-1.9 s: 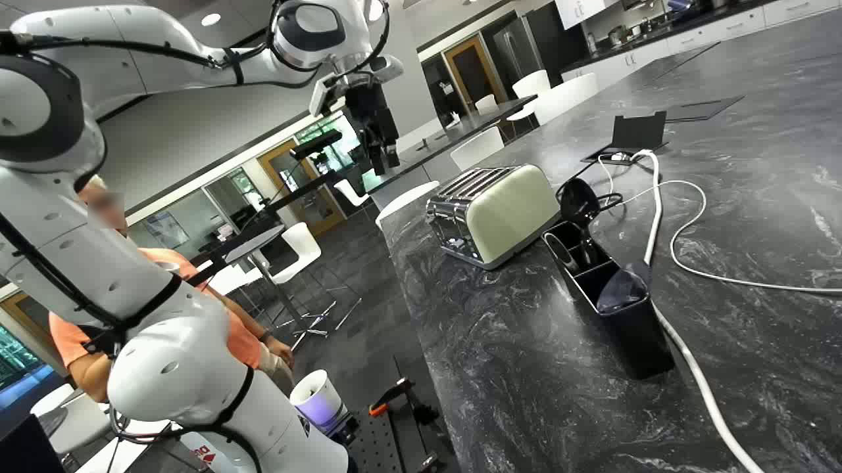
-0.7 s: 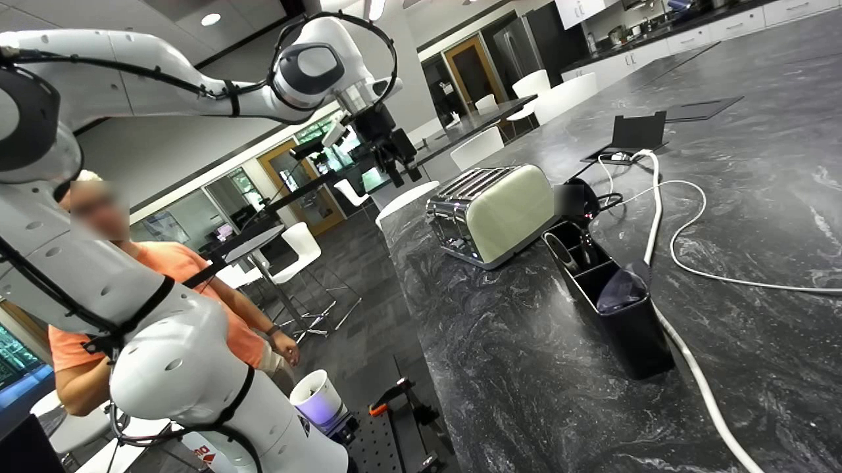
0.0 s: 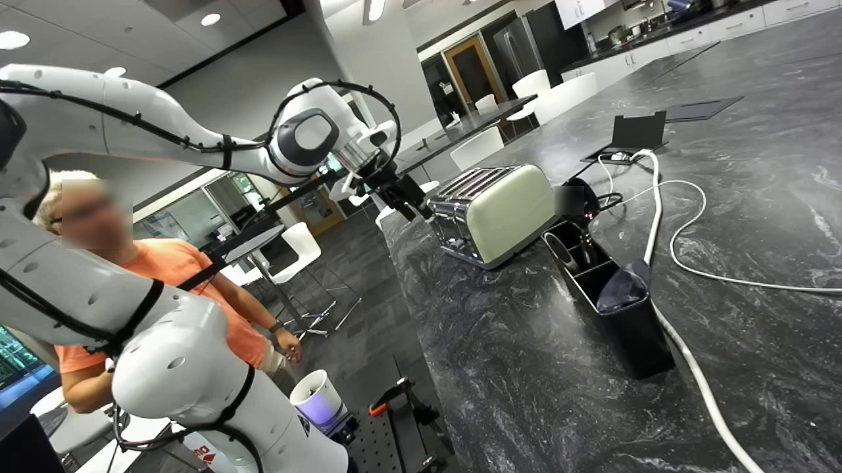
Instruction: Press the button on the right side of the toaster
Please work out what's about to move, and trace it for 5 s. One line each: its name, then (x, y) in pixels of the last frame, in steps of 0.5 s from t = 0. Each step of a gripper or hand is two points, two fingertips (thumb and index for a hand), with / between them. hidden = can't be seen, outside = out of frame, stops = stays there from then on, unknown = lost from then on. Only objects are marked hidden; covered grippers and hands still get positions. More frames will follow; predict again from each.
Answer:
human hand with wristwatch: (300, 348)/(297, 361) (302, 345)/(300, 359) (307, 341)/(305, 354) (310, 338)/(308, 351) (309, 339)/(306, 352) (307, 339)/(303, 352) (312, 341)/(309, 356) (319, 338)/(315, 354) (324, 333)/(320, 349) stops
gripper: (429, 213)/(413, 216) (431, 231)/(424, 231) (427, 237)/(427, 237) (437, 241)/(437, 241) (447, 250)/(447, 250) (453, 254)/(452, 254) (456, 257)/(456, 257) (458, 252)/(458, 252) (460, 249)/(460, 249) (463, 259)/(463, 259) (465, 257)/(464, 257)

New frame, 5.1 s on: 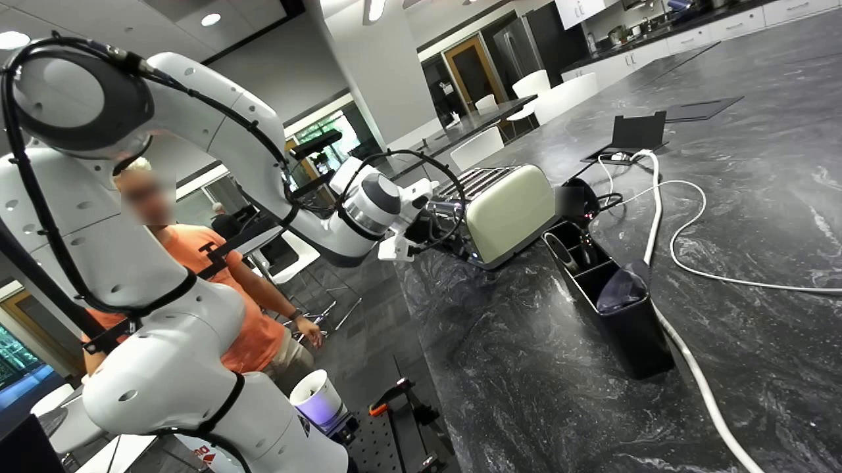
gripper: (465, 256)/(465, 256) (469, 257)/(469, 257) (473, 261)/(473, 261) (473, 262)/(473, 262) (473, 263)/(472, 263) (468, 261)/(468, 261) (467, 258)/(467, 258) (470, 259)/(470, 259) (470, 259)/(470, 259) (458, 263)/(458, 263) (441, 239)/(441, 239)

